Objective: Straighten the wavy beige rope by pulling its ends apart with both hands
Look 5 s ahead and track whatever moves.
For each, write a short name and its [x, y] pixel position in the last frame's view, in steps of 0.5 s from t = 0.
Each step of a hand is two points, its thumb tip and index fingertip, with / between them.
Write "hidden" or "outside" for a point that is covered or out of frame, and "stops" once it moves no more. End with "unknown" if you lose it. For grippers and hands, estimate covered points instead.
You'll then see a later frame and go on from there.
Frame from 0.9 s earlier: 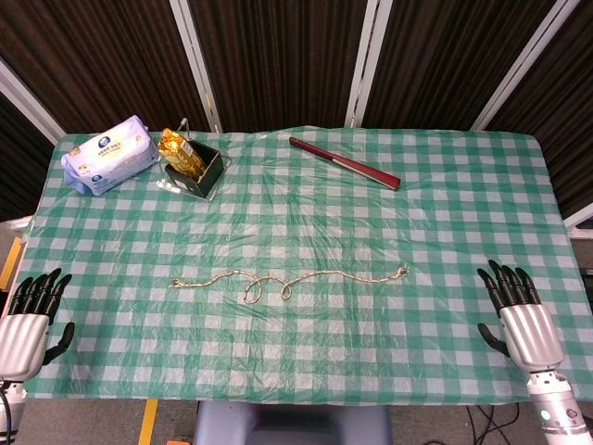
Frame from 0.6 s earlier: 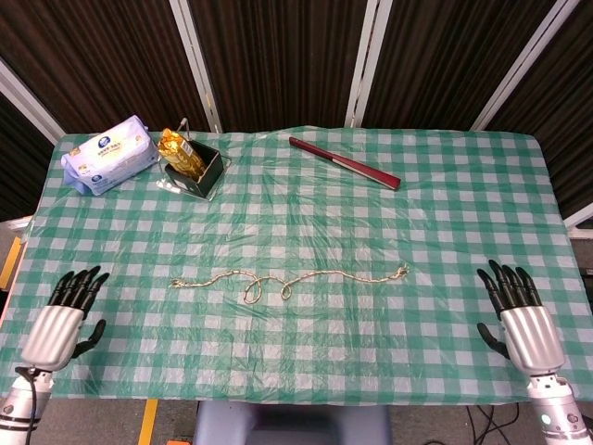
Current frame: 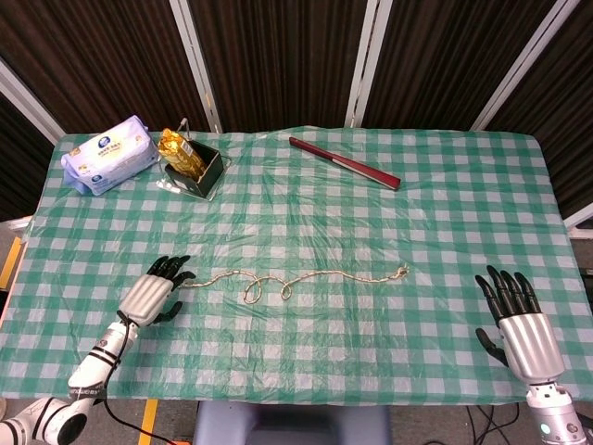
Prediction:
left hand: [180, 303]/[194, 276] [189, 289]/[198, 273] [185, 289]/[192, 277] [183, 291]/[189, 282] [181, 290]/[184, 283] [181, 290]/[185, 284] [178, 290]/[182, 283] [178, 290]/[182, 283] [178, 290]/[182, 283] [177, 289]/[181, 282] [170, 285]/[174, 277]
right hand: [479, 330]/[477, 276] [482, 329]/[480, 275] [482, 331]/[480, 277] [480, 331]/[478, 277] [478, 332]/[474, 278] [439, 303]/[427, 269] [400, 280]/[389, 261] [397, 277]/[389, 263] [393, 278]/[386, 266] [395, 279]/[390, 271] [399, 273]/[395, 265]

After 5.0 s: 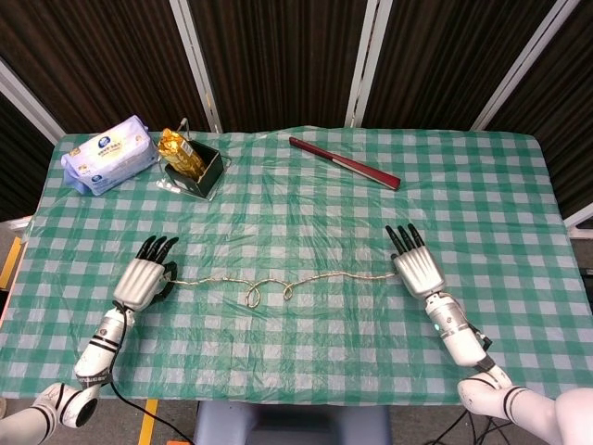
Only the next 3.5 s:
beige rope: [287, 284] [296, 281] [312, 277] [319, 272] [316, 276] stops
left hand: [170, 285]/[174, 277] [148, 276]/[152, 270] [140, 275]/[144, 267] [143, 277]/[147, 270] [146, 281]/[150, 273] [149, 282]/[154, 273] [145, 282]/[151, 243] [108, 309]/[109, 263]
right hand: [399, 273]/[395, 265] [442, 266]/[438, 257] [477, 266]/[474, 259] [486, 272]/[484, 264] [482, 278]/[479, 270] [479, 275]/[476, 265] [484, 279]/[478, 249] [506, 308]/[511, 263]

